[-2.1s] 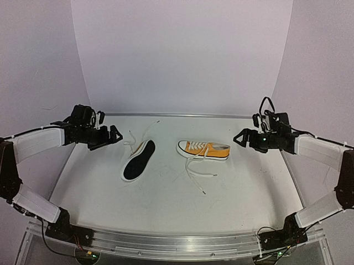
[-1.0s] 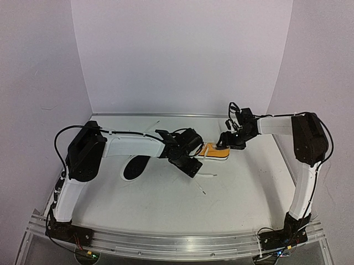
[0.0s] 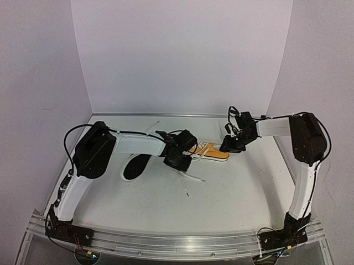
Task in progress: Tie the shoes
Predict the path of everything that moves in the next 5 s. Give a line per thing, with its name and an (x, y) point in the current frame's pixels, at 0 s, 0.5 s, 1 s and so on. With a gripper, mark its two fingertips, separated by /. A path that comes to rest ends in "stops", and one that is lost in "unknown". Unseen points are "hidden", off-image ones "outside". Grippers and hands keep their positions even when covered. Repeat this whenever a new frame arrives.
orange sneaker with white toe cap: (204, 151) (199, 163) (195, 167) (191, 172) (187, 174) (185, 175) stops
white shoelace: (189, 166) (181, 172) (178, 176) (175, 180) (173, 180) (173, 179) (174, 177) (176, 178) (182, 192) stops
left gripper: (188, 166)/(185, 172) (179, 165)/(175, 171) (175, 169)/(171, 176) (171, 174)/(166, 181) (169, 171)/(165, 178) (169, 166)/(165, 172) (175, 163)/(172, 167) (187, 165)/(184, 168) (188, 186)/(186, 189) (166, 193)/(164, 195) (168, 199)/(166, 202)
right gripper: (220, 150)/(227, 152) (216, 162)/(223, 165) (210, 163)/(219, 165) (204, 163)/(215, 166) (192, 174)/(202, 179) (183, 183)/(189, 188) (187, 170)/(190, 174) (196, 153)/(197, 155) (199, 164)/(200, 166) (198, 191)/(200, 193) (195, 196)/(196, 198)

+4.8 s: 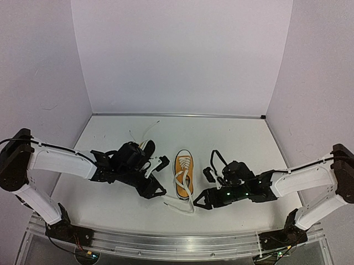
white shoelace: (182, 192) (182, 192) (182, 192) (182, 192) (184, 182) (180, 179) (176, 179) (173, 180) (173, 183) stops
left gripper: (166, 192)/(165, 194) (170, 209)/(168, 211) (174, 211)/(172, 213) (177, 207)/(176, 209) (186, 176)/(185, 178) (158, 166)/(157, 168) (139, 164)/(137, 166) (133, 174)/(131, 176) (134, 185)/(132, 187) (140, 191)/(138, 193) (154, 188)/(151, 191)
right gripper: (194, 203)/(195, 205) (196, 189)/(197, 191) (202, 182)/(203, 184) (209, 177)/(210, 179) (210, 175)/(211, 177) (202, 182)/(203, 184) (198, 184)/(199, 186) (197, 183)/(198, 185) (194, 178)/(196, 181) (194, 179)/(195, 182) (198, 172)/(200, 174)

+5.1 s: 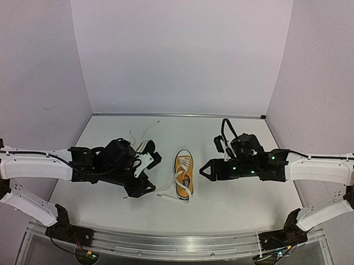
white shoelace: (172, 185) (172, 185) (172, 185) (172, 185) (172, 185) (172, 184) (172, 182) (169, 174) stops
left gripper: (156, 188)/(153, 191) (172, 202)/(171, 205) (173, 201)/(172, 205) (173, 200)/(172, 204) (173, 199)/(171, 202) (174, 195)/(173, 197) (178, 184)/(176, 186) (169, 148)/(169, 151) (166, 137)/(166, 139) (166, 139)/(167, 142) (164, 142)/(165, 144)
right gripper: (199, 171)/(200, 173) (204, 164)/(205, 166) (205, 163)/(205, 165) (205, 162)/(206, 165) (205, 162)/(206, 165) (205, 162)/(206, 165) (205, 162)/(206, 165) (203, 163)/(205, 166) (195, 164)/(196, 166) (182, 161)/(183, 164) (179, 166)/(181, 169)

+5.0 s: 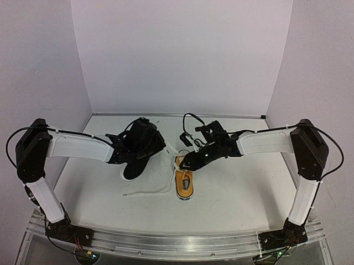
left gripper: (164, 142)/(165, 144) (167, 145)/(167, 147) (175, 151)/(174, 154) (181, 153)/(179, 155) (182, 158)/(181, 160) (180, 162)/(179, 164) (180, 163)/(179, 165) (182, 163)/(181, 165) (185, 163)/(184, 165) stops
right gripper: (179, 166)/(181, 169) (181, 167)/(182, 170) (184, 166)/(185, 168) (184, 166)/(185, 168) (184, 166)/(185, 168) (184, 166)/(185, 168) (184, 166)/(185, 168) (184, 167)/(185, 169) (184, 168)/(185, 170) (183, 175)/(185, 179) (181, 173)/(184, 177)

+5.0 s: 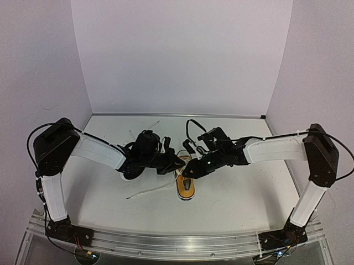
white shoelace: (171, 178) (171, 178) (173, 176) (174, 175) (174, 174) (175, 174) (179, 168) (186, 161) (186, 167) (185, 170) (187, 173)
left gripper: (186, 163)/(185, 165) (186, 163)/(185, 165) (174, 156)/(168, 164) (159, 171)/(149, 181) (154, 182)/(145, 189) (157, 180)/(153, 184) (148, 166)/(145, 168) (139, 155)/(137, 157) (134, 156)/(131, 159) (132, 158)/(130, 160) (136, 154)/(130, 162)
right gripper: (181, 173)/(184, 177) (183, 174)/(184, 176) (187, 172)/(188, 174) (191, 171)/(192, 173) (194, 171)/(195, 173) (197, 169)/(198, 172) (222, 162)/(222, 165) (261, 154)/(260, 157) (260, 172)/(260, 174) (252, 180)/(253, 182) (236, 172)/(249, 177)

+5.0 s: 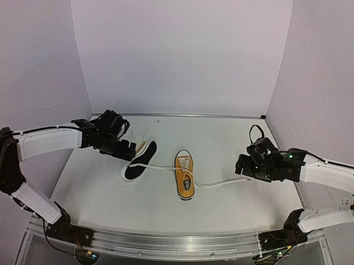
left gripper: (135, 153)/(129, 161) (156, 165)/(144, 171) (169, 170)/(154, 175) (173, 168)/(157, 171) (172, 167)/(159, 171) (170, 168)/(161, 172) (172, 169)/(167, 171) (172, 167)/(170, 169) (178, 165)/(176, 167) (183, 168)/(182, 171) (185, 171)/(183, 173)
right gripper: (236, 173)/(249, 177) (228, 159)/(238, 169) (223, 154)/(231, 166) (220, 158)/(231, 169) (220, 159)/(231, 170) (220, 161)/(230, 172) (219, 162)/(230, 173) (219, 165)/(228, 175) (224, 174)/(230, 181) (226, 179)/(229, 185) (225, 181)/(230, 184)

